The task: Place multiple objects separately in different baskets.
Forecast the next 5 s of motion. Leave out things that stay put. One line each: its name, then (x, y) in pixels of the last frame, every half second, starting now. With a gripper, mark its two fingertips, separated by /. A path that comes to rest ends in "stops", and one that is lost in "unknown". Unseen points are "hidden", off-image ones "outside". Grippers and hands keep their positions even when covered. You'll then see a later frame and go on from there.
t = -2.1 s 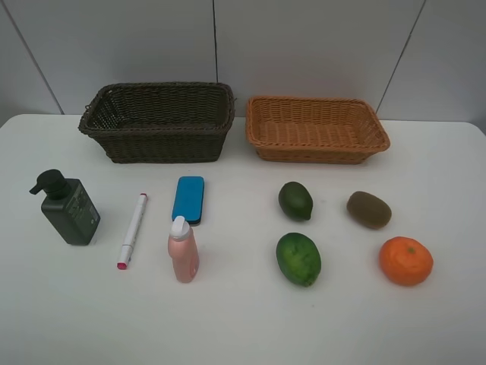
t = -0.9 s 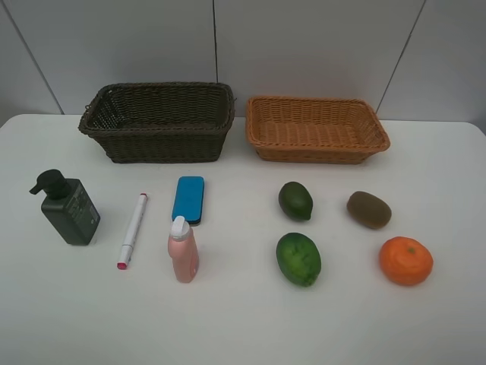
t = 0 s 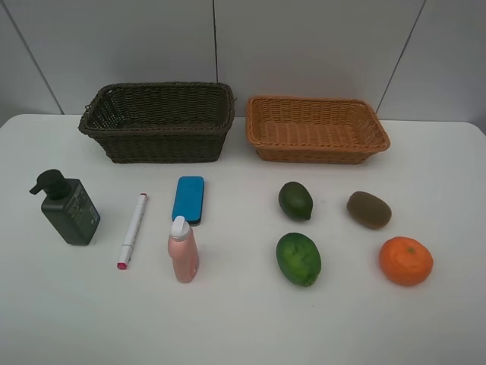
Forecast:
black robot gripper: outside outside outside outside outside (418, 234)/(472, 230) (405, 242)/(456, 238) (395, 254)/(443, 251) (387, 260)/(435, 259) (383, 264)/(433, 263) (382, 267)/(432, 266)

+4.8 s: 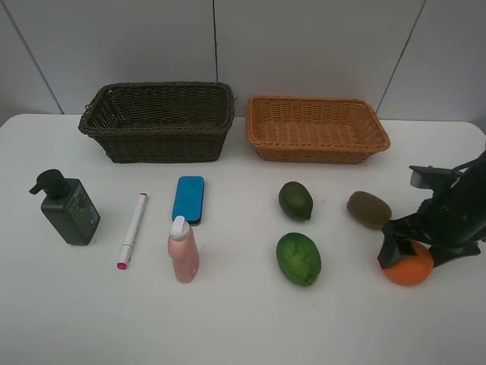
orange: (406, 261) (406, 261) (407, 261) (407, 257) (411, 184) (409, 102) (376, 111) (352, 123) (348, 122) (335, 116) (329, 113)
black robot gripper: (382, 265)/(432, 265) (381, 270)/(431, 269) (383, 271)/(432, 270) (383, 268)/(432, 266) (386, 194)/(437, 192) (384, 112)/(433, 110) (355, 118)/(394, 118) (333, 131)/(370, 129) (333, 130)/(370, 127) (334, 126)/(370, 124) (341, 125)/(380, 122)

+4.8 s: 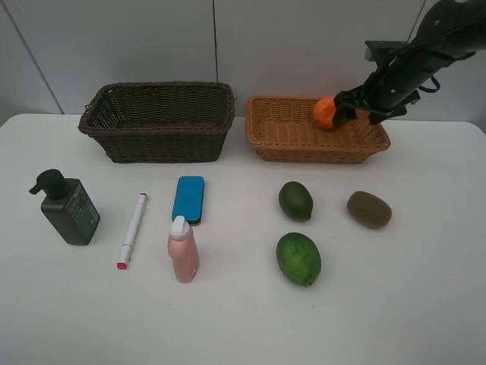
brown kiwi: (369, 210) (369, 210) (369, 210) (369, 210) (369, 210) (369, 210) (369, 210) (370, 211) (372, 191) (376, 113) (357, 90)
black robot gripper: (335, 125)/(372, 123) (355, 126)/(395, 122) (359, 171)/(390, 158) (362, 208)/(387, 190) (360, 221)/(384, 205) (357, 228)/(382, 209) (356, 234)/(381, 211) (358, 232)/(379, 211) (361, 210)/(381, 191) (362, 134)/(385, 116) (345, 109)/(365, 94)

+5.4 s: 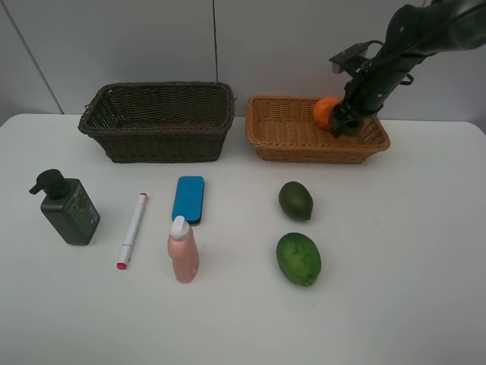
brown kiwi: (347, 120) (344, 125) (331, 133) (324, 136) (324, 136) hidden hidden hidden hidden hidden hidden
black robot gripper: (336, 135)/(354, 122) (334, 135)/(354, 120) (333, 137)/(358, 119) (337, 127)/(366, 109) (335, 105)/(375, 97) (318, 126)/(363, 122) (296, 179)/(340, 170) (285, 192)/(328, 185) (274, 205)/(316, 201) (273, 213)/(313, 209) (276, 214)/(312, 209)

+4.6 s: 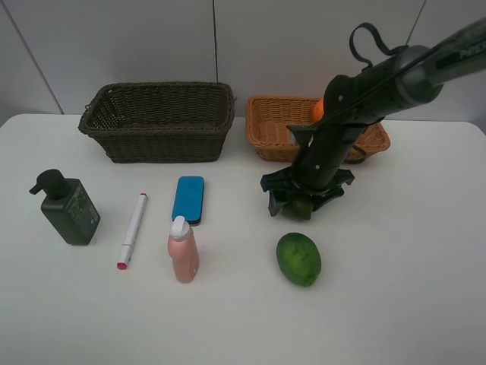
small dark green avocado: (295, 201) (296, 201) (300, 189) (308, 135) (300, 94) (283, 103) (275, 119) (268, 125) stops
black robot gripper: (273, 214)/(313, 210) (277, 214)/(312, 209) (281, 201)/(316, 195) (288, 146)/(325, 141) (282, 104)/(316, 100) (267, 112)/(297, 109) (260, 128)/(289, 124) (256, 129)/(291, 124) (257, 124)/(294, 118) (285, 97)/(327, 87) (303, 86)/(352, 81)

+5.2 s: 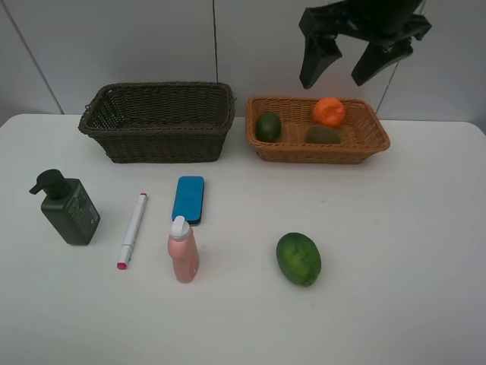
large green mango: (298, 259) (298, 259) (298, 259) (298, 259) (298, 259) (298, 259) (297, 260) (296, 261) (302, 236) (327, 167) (362, 84)
black robot gripper: (306, 86)/(358, 83) (309, 196)/(361, 183) (292, 235)/(343, 226) (276, 263)/(327, 251) (274, 275)/(324, 262) (273, 282)/(323, 268) (277, 282)/(320, 269) (278, 283)/(318, 269) (281, 256)/(326, 244) (303, 186)/(352, 176) (339, 101)/(387, 94)

